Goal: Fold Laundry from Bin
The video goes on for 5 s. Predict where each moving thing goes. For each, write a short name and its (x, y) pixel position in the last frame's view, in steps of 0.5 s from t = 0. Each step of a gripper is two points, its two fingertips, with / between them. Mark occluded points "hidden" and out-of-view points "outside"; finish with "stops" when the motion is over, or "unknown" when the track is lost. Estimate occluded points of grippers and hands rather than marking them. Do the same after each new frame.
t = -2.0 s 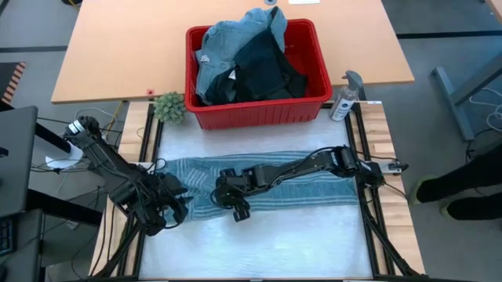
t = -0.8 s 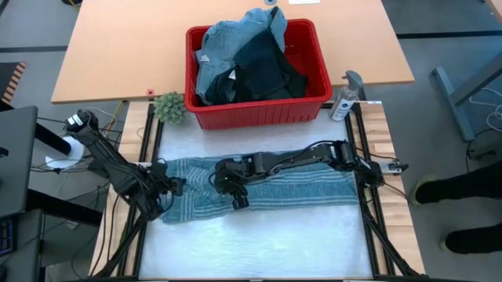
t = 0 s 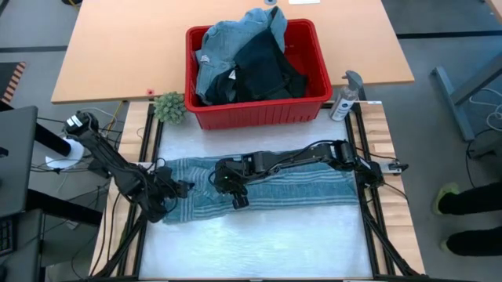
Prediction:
robot's left gripper: (191, 184)/(195, 185) (195, 196)/(199, 197) (190, 195)/(194, 196) (192, 202)/(196, 202) (201, 218)/(205, 220) (212, 208)/(216, 210) (209, 195)/(214, 197) (206, 206)/(212, 208) (200, 210)/(205, 212) (190, 185)/(195, 185) (198, 184)/(204, 184)
robot's right gripper: (223, 191)/(223, 191) (226, 192)/(226, 191) (224, 197)/(224, 197) (222, 184)/(222, 183) (216, 176)/(216, 176) (217, 171)/(217, 171) (217, 180)/(217, 179) (233, 194)/(233, 194) (238, 202)/(238, 201) (238, 204)/(232, 193) (235, 189)/(230, 177)

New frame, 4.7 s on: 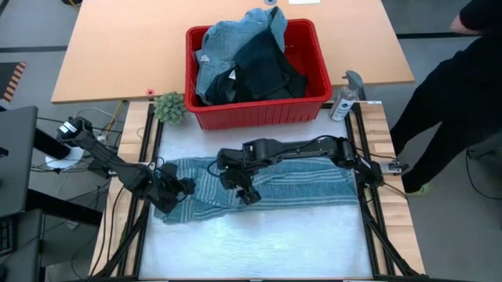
robot's left gripper: (191, 184)/(196, 184) (196, 182)/(202, 183) (199, 186)/(205, 186) (198, 186)/(203, 186) (200, 184)/(200, 184) (200, 184)/(200, 184) (190, 190)/(190, 190) (187, 191)/(187, 191) stops
robot's right gripper: (236, 197)/(231, 185) (236, 188)/(231, 176) (236, 188)/(232, 176) (236, 189)/(232, 177) (238, 187)/(235, 179) (250, 187)/(247, 180) (251, 198)/(249, 193) (245, 206)/(245, 206) (237, 192)/(237, 192) (241, 178)/(241, 178) (242, 170)/(242, 170)

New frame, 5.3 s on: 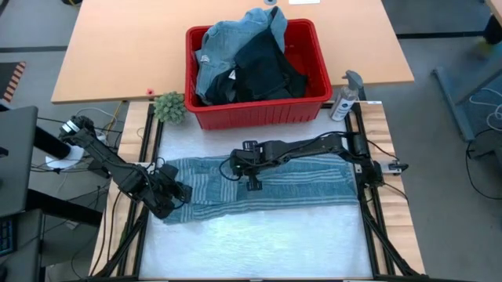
robot's left gripper: (189, 188)/(189, 188) (187, 192)/(189, 193) (188, 192)/(189, 193) (188, 191)/(190, 192) (190, 191)/(192, 192) (189, 191)/(191, 192) (176, 186)/(178, 187) (198, 176)/(200, 176) (199, 185)/(200, 186) stops
robot's right gripper: (245, 168)/(245, 168) (243, 186)/(243, 186) (246, 178)/(246, 178) (249, 173)/(249, 173) (231, 182)/(231, 181) (231, 186)/(231, 186) (232, 181)/(232, 181) (232, 181)/(232, 181) (233, 179)/(233, 179) (240, 180)/(240, 180) (246, 178)/(245, 175)

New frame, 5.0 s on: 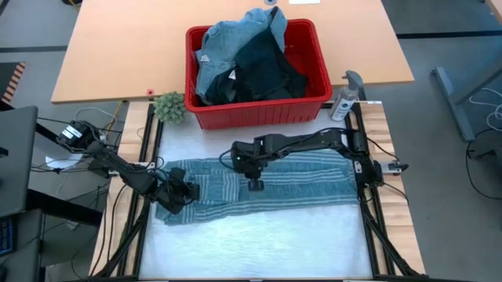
robot's left gripper: (197, 187)/(199, 187) (197, 189)/(199, 189) (196, 192)/(197, 192) (197, 195)/(198, 195) (190, 190)/(190, 190) (195, 192)/(195, 192) (196, 196)/(196, 196) (200, 186)/(200, 186) (208, 195)/(208, 195) (208, 209)/(208, 209) (196, 201)/(196, 201)
robot's right gripper: (246, 178)/(245, 175) (233, 182)/(233, 181) (234, 182)/(234, 181) (233, 178)/(233, 177) (237, 179)/(237, 178) (232, 170)/(231, 167) (267, 176)/(266, 174) (295, 191)/(295, 191) (285, 206)/(285, 205) (284, 202)/(284, 202) (307, 185)/(308, 185)

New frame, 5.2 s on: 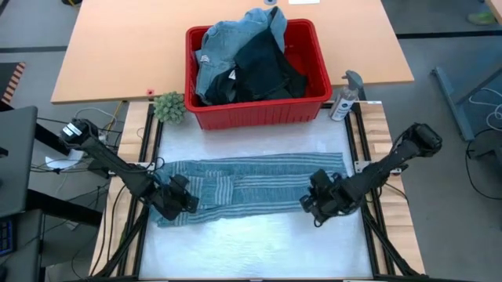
robot's left gripper: (196, 200)/(196, 200) (209, 194)/(209, 194) (229, 174)/(229, 174) (260, 186)/(260, 186) (265, 197)/(265, 197) (270, 197)/(270, 197) (290, 179)/(290, 180) (286, 154)/(286, 158) (280, 147)/(280, 149) stops
robot's right gripper: (309, 189)/(309, 189) (312, 192)/(312, 192) (308, 195)/(308, 195) (306, 192)/(306, 192) (314, 192)/(314, 192) (309, 200)/(310, 199) (325, 234)/(327, 231) (297, 226)/(305, 227) (320, 206)/(329, 207) (346, 190)/(354, 191) (335, 184)/(347, 187)

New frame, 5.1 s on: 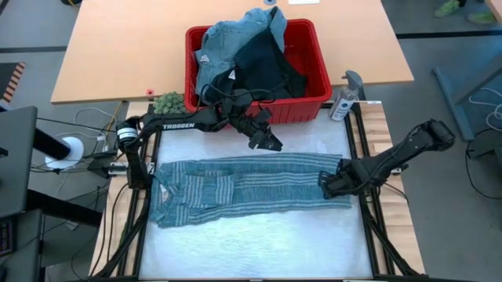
blue striped trousers: (249, 186) (249, 186) (247, 187) (244, 187) (246, 186) (249, 186) (249, 186) (249, 186) (246, 187) (239, 190) (235, 194)
robot's left gripper: (282, 145)/(281, 149) (275, 157)/(275, 162) (275, 160)/(275, 165) (262, 165)/(262, 172) (262, 165)/(262, 171) (262, 164)/(263, 170) (277, 163)/(276, 171) (280, 181)/(278, 190) (267, 182)/(267, 191) (247, 192)/(246, 199) (240, 192)/(240, 198)
robot's right gripper: (331, 185)/(344, 189) (335, 185)/(347, 189) (334, 188)/(347, 191) (321, 190)/(333, 193) (305, 181)/(318, 183) (322, 182)/(335, 184) (331, 190)/(344, 194) (335, 192)/(349, 196) (335, 191)/(348, 194) (319, 183)/(332, 186) (308, 189)/(319, 192)

